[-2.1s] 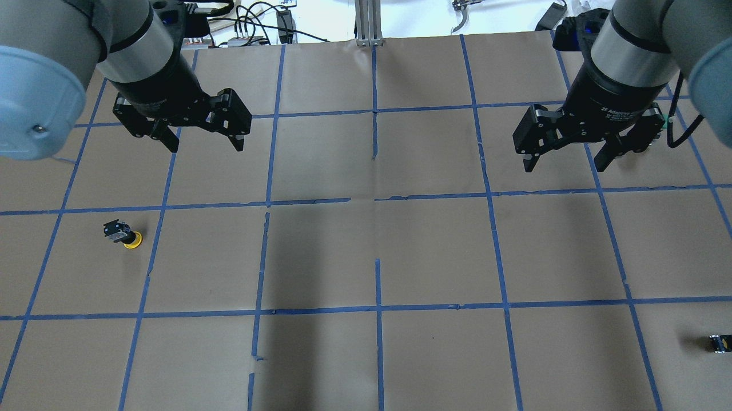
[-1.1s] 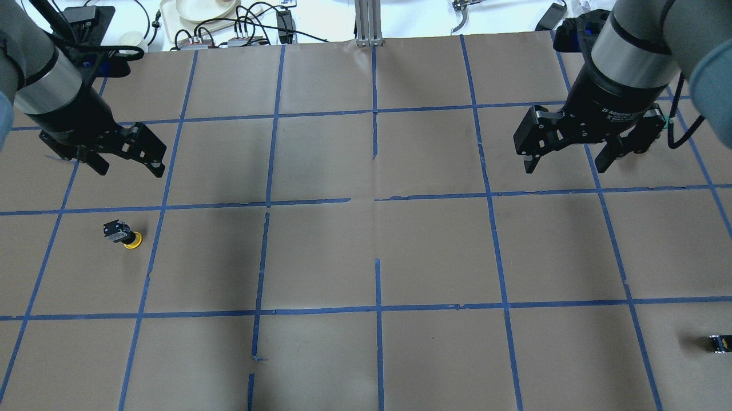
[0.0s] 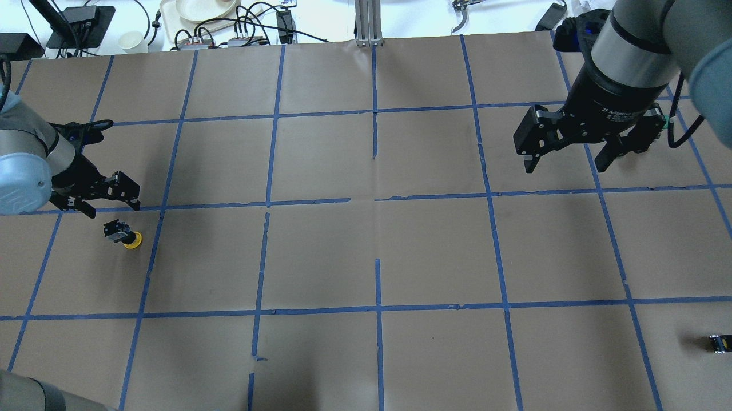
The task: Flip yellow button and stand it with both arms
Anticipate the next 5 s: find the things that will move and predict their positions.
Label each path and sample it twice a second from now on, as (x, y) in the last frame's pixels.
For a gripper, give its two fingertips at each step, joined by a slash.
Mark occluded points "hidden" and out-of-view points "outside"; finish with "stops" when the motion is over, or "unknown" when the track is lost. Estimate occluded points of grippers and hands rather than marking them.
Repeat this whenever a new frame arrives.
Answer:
yellow push button: (122, 234) (122, 234) (122, 234) (139, 228) (178, 215) (277, 188) (351, 161) (401, 154) (447, 146) (459, 140) (463, 139)
robot's left gripper: (96, 217)/(137, 209) (93, 227)/(133, 220) (100, 231)/(126, 227) (112, 231)/(130, 227) (154, 214)/(170, 209) (264, 191)/(272, 181) (338, 167)/(337, 153) (391, 151)/(386, 138) (432, 158)/(425, 146) (446, 151)/(440, 139) (447, 150)/(441, 138)
robot's right gripper: (531, 166)/(597, 166) (531, 166)/(598, 166) (531, 167)/(598, 167) (531, 167)/(598, 167) (535, 167)/(602, 164) (541, 169)/(608, 166) (527, 141)/(585, 162) (499, 87)/(538, 137) (474, 62)/(503, 124) (469, 81)/(497, 145) (473, 90)/(503, 155)

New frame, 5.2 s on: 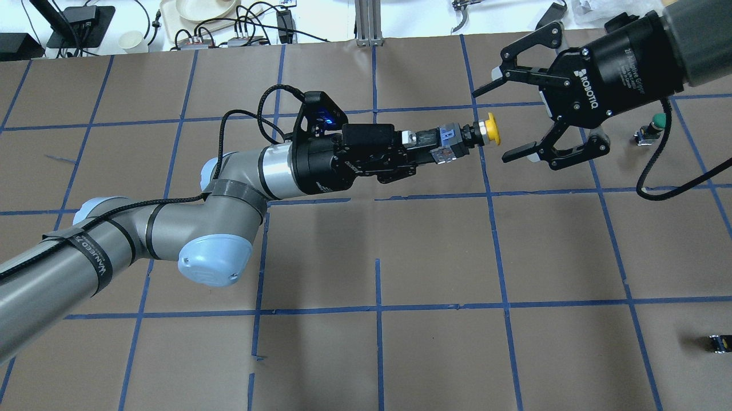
yellow push button: (464, 138) (465, 138) (466, 137) (497, 139) (529, 140) (554, 142) (618, 176) (655, 193) (677, 200) (685, 211) (684, 222)
robot's left gripper: (447, 150)/(441, 137) (447, 150)/(441, 137) (447, 150)/(441, 136) (443, 137)/(431, 96) (415, 89)/(435, 45) (355, 81)/(397, 46) (235, 121)/(293, 106) (168, 141)/(231, 139) (163, 133)/(226, 132) (158, 131)/(222, 130) (154, 131)/(219, 129)
robot's right gripper: (473, 95)/(501, 156) (471, 111)/(490, 151) (472, 117)/(485, 146) (476, 114)/(489, 143) (520, 100)/(536, 126) (573, 128)/(593, 145) (637, 166)/(659, 171) (664, 176)/(686, 180) (689, 185)/(711, 193) (700, 195)/(722, 203) (694, 206)/(716, 214)

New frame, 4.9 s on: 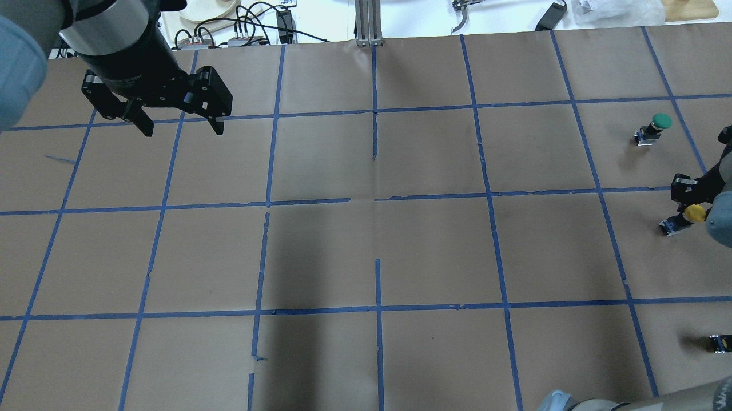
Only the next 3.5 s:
robot's right gripper: (693, 205)/(715, 213) (703, 210)/(726, 219) (697, 203)/outside (689, 191)/outside (637, 174)/(699, 185) (592, 165)/(664, 167) (557, 174)/(626, 170) (537, 173)/(603, 167)

